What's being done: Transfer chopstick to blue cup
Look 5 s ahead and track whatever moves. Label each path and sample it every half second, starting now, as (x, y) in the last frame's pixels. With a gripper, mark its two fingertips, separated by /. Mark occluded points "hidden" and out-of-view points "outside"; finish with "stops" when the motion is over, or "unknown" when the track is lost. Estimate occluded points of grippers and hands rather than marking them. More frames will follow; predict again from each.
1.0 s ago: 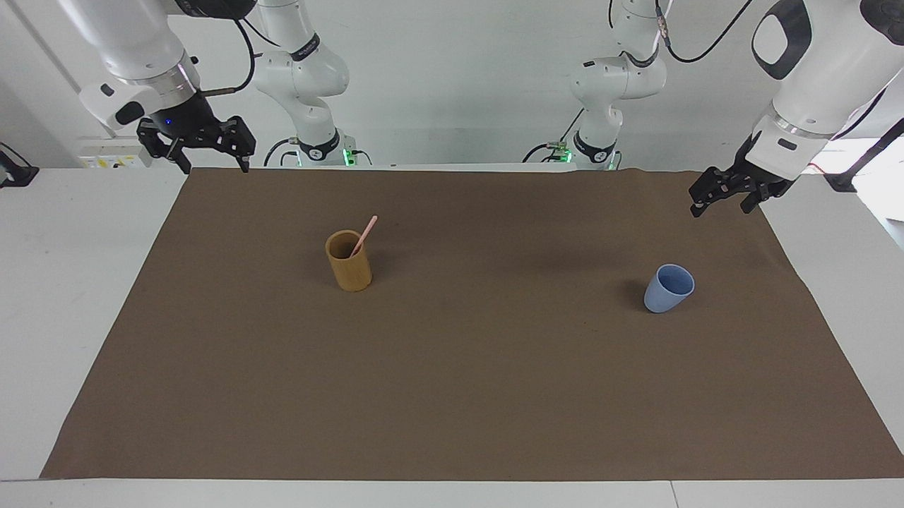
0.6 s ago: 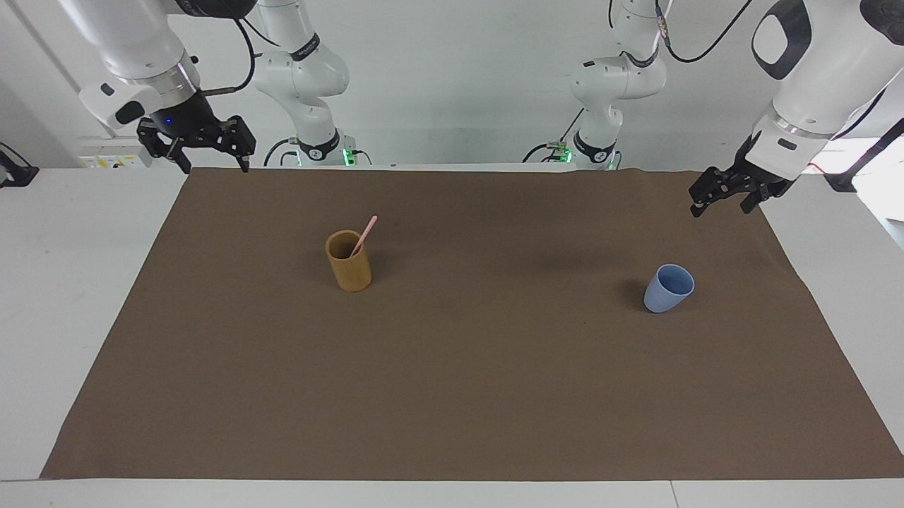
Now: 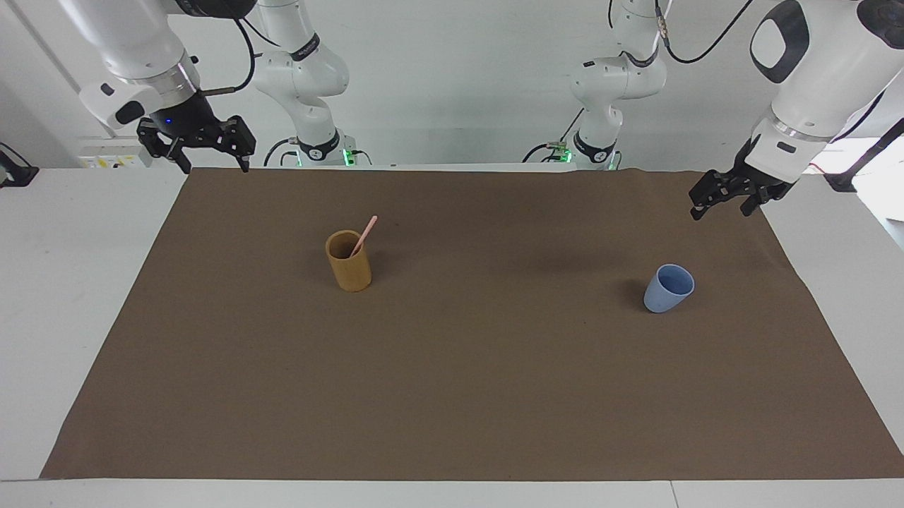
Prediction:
pink chopstick: (357, 247) (357, 247) (357, 247) (357, 247) (357, 247) (357, 247) (357, 247) (358, 247) (358, 245) (352, 235) (386, 207)
blue cup: (668, 288) (668, 288) (667, 288) (652, 290) (551, 275) (518, 271) (507, 271) stops
robot's left gripper: (699, 216)/(745, 212) (679, 272)/(715, 265) (678, 283)/(698, 277) (680, 283)/(682, 282) (563, 266)/(564, 265) (522, 258)/(523, 257) (517, 262)/(531, 255) (522, 264)/(553, 247) (650, 231)/(690, 218) (712, 211)/(757, 204) (706, 210)/(752, 205)
robot's right gripper: (191, 170)/(245, 169) (191, 170)/(245, 169) (200, 170)/(252, 169) (262, 193)/(310, 188) (325, 216)/(367, 216) (345, 231)/(381, 239) (352, 225)/(383, 233) (357, 224)/(380, 231) (366, 224)/(369, 225) (349, 208)/(353, 209) (377, 164)/(381, 165)

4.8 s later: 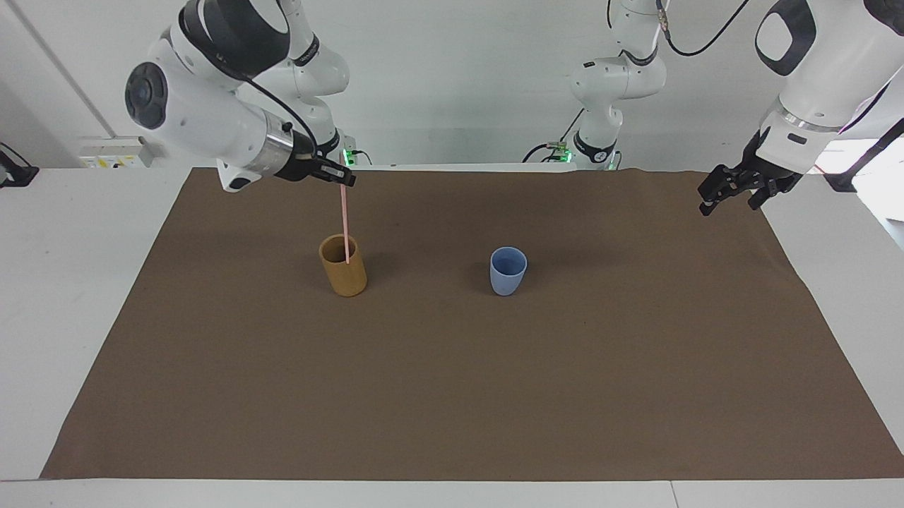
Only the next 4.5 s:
pink chopstick: (345, 214) (462, 194) (519, 216) (530, 220) (521, 224) (520, 240) (521, 250) stops
robot's right gripper: (349, 180)/(353, 182) (478, 164)/(482, 166) (549, 190)/(552, 192) (546, 194)/(549, 196) (534, 198)/(536, 200) (527, 196)/(537, 208) (439, 221)/(468, 239) (249, 220)/(297, 225) (171, 156)/(226, 157) (176, 164)/(232, 165)

